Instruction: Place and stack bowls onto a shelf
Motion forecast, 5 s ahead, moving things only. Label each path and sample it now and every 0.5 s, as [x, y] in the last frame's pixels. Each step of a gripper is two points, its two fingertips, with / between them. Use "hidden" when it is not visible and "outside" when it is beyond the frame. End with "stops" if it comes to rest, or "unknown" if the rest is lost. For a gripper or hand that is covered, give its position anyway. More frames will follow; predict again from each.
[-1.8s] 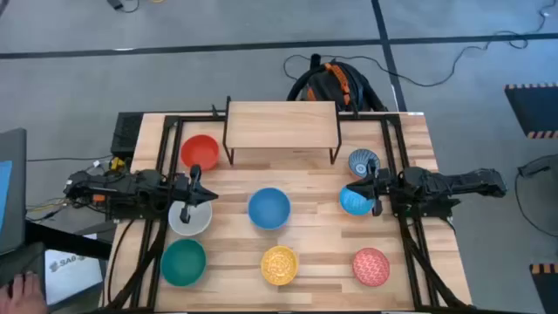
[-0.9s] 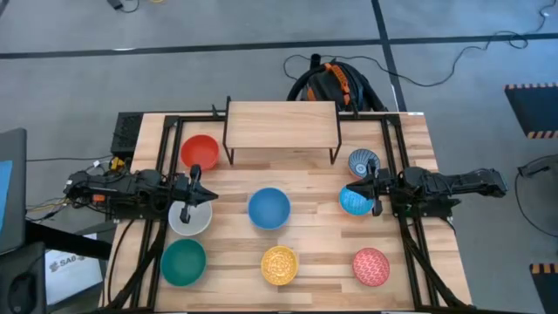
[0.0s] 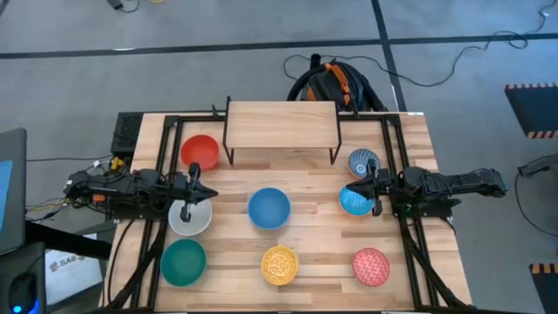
red bowl: [200, 153] [200, 153] [200, 153] [200, 153] [200, 153] [200, 153] [200, 153] [200, 153] [190, 154] [192, 152] [202, 139]
robot's left gripper: [218, 194]/[218, 194] [215, 176]/[215, 176] [214, 167]/[214, 168] [211, 152]/[214, 159] [216, 137]/[222, 143] [218, 153]/[224, 158] [201, 159]/[208, 164] [201, 166]/[206, 173] [205, 171]/[205, 171] [204, 167]/[204, 167] [201, 163]/[201, 163]
robot's right gripper: [346, 188]/[346, 186] [348, 183]/[347, 182] [351, 163]/[351, 163] [346, 155]/[348, 154] [374, 150]/[384, 151] [367, 163]/[377, 163] [357, 173]/[367, 172] [357, 176]/[366, 175] [357, 175]/[366, 175] [352, 173]/[359, 172] [347, 174]/[352, 173]

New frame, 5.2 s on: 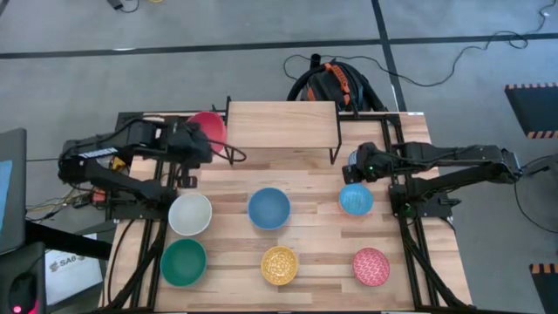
red bowl: [206, 133] [230, 121] [242, 113] [247, 113] stops
large blue bowl: [269, 208] [269, 208] [269, 208] [269, 208] [269, 208] [269, 208] [269, 208] [269, 208] [271, 210] [275, 213] [274, 219]
robot's left gripper: [206, 157]/[206, 157] [225, 142]/[225, 142] [237, 132]/[237, 132] [242, 131]/[242, 131] [241, 126]/[240, 132] [233, 121]/[236, 132] [240, 160]/[247, 169] [222, 180]/[231, 187] [213, 198]/[222, 205] [240, 194]/[248, 200] [253, 201]/[259, 208]
robot's right gripper: [346, 176]/[352, 175] [346, 183]/[352, 182] [346, 184]/[352, 183] [345, 182]/[352, 181] [345, 177]/[353, 176] [347, 174]/[356, 172] [327, 188]/[334, 185] [293, 198]/[299, 195] [282, 204]/[290, 201] [287, 206]/[288, 206] [286, 204]/[287, 204]

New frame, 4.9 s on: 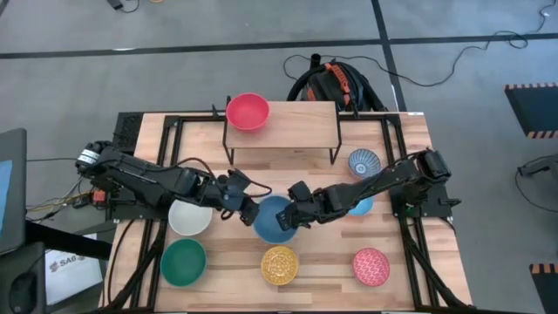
large blue bowl: [276, 220] [270, 215] [262, 199] [251, 165] [249, 115] [247, 106] stops
robot's left gripper: [253, 199]/[259, 206] [248, 200]/[253, 205] [249, 200]/[249, 200] [236, 156]/[236, 156] [232, 98]/[232, 98] [232, 94]/[232, 94] [233, 99]/[235, 99] [224, 94]/[232, 98] [224, 95]/[231, 98] [223, 104]/[230, 108] [223, 153]/[230, 158]
robot's right gripper: [288, 206]/[289, 206] [284, 201]/[285, 201] [278, 204]/[282, 201] [299, 178]/[311, 171] [315, 165]/[327, 157] [327, 146]/[339, 137] [330, 138]/[342, 130] [330, 139]/[342, 131] [328, 138]/[340, 131] [319, 148]/[331, 141] [307, 164]/[317, 157]

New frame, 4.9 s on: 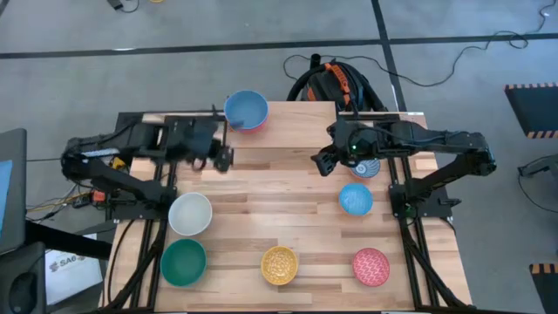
white bowl: [189, 214] [189, 214] [189, 214] [189, 214] [190, 214] [194, 214] [208, 215] [224, 212] [230, 202] [236, 178] [243, 132]
robot's left gripper: [224, 142]/[230, 148] [228, 189]/[232, 197] [212, 209]/[214, 218] [189, 215]/[194, 222] [183, 216]/[188, 223] [179, 212]/[185, 219] [182, 206]/[189, 212] [195, 197]/[200, 204] [210, 182]/[216, 189] [225, 177]/[225, 177] [229, 124]/[229, 124]
robot's right gripper: [311, 159]/[322, 152] [280, 204]/[285, 191] [251, 222]/[259, 213] [226, 217]/[235, 210] [203, 207]/[213, 201] [210, 214]/[219, 209] [220, 212]/[221, 212] [243, 194]/[244, 194] [249, 184]/[250, 182] [256, 179]/[257, 177] [280, 142]/[290, 132]

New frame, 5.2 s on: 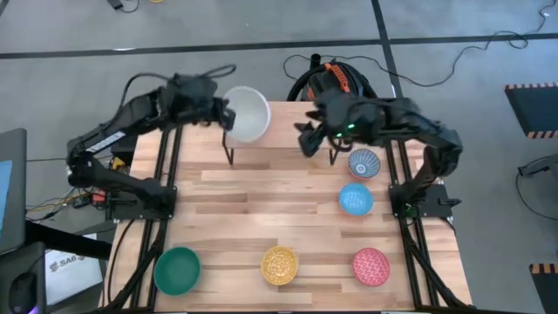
white bowl: [246, 114] [246, 103] [246, 112] stops
robot's left gripper: [229, 98]/[229, 98] [230, 94]/[230, 94] [230, 102]/[232, 103] [217, 95]/[225, 97] [220, 99]/[228, 103] [212, 89]/[219, 92] [192, 113]/[199, 115] [194, 118]/[202, 121] [198, 121]/[205, 125] [201, 153]/[206, 158] [189, 196]/[193, 203]
robot's right gripper: [297, 124]/[308, 114] [323, 123]/[336, 113] [323, 120]/[335, 110] [309, 124]/[320, 114] [287, 120]/[297, 110] [260, 117]/[268, 107] [247, 121]/[254, 110] [245, 127]/[252, 116] [240, 116]/[246, 106] [238, 152]/[245, 144] [219, 217]/[225, 207]

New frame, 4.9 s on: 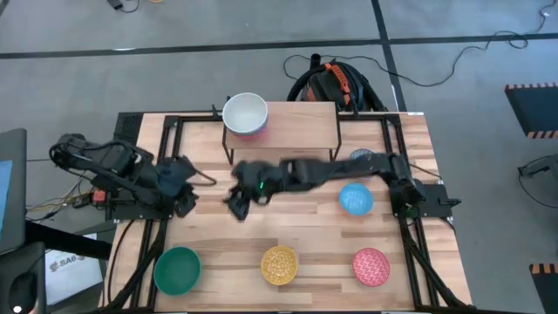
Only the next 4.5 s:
green bowl: [177, 270] [177, 270] [177, 270] [177, 271] [177, 272] [183, 271] [201, 245] [223, 193] [231, 155] [239, 118]
robot's left gripper: [194, 191]/[198, 198] [172, 223]/[177, 230] [171, 241]/[174, 249] [183, 240]/[185, 249] [182, 247]/[182, 251] [183, 251]/[183, 251] [194, 233]/[194, 233] [214, 154]/[214, 154] [214, 91]/[214, 91] [222, 89]/[222, 89]
robot's right gripper: [223, 203]/[229, 193] [208, 246]/[213, 236] [202, 251]/[206, 242] [210, 254]/[214, 245] [211, 247]/[216, 236] [220, 220]/[224, 207] [255, 188]/[260, 176] [302, 160]/[307, 149] [323, 154]/[329, 145] [339, 141]/[346, 132]

